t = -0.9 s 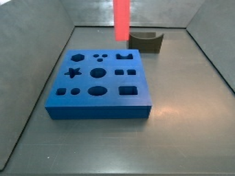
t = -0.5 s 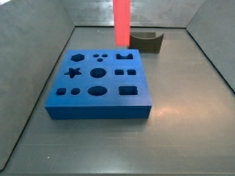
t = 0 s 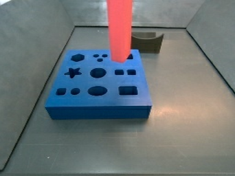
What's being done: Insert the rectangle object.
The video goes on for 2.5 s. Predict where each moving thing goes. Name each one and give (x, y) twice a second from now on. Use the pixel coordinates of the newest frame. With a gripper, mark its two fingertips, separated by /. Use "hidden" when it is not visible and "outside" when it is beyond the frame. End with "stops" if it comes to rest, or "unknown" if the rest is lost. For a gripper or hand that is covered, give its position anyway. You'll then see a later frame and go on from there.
red rectangular peg: (120, 20) (117, 32) (116, 40) (120, 51) (129, 60) (130, 71)
robot gripper: outside (129, 14)/(112, 8) (126, 27)/(117, 19) (126, 41)/(123, 32) (136, 52)/(133, 42) (136, 65)/(133, 55)

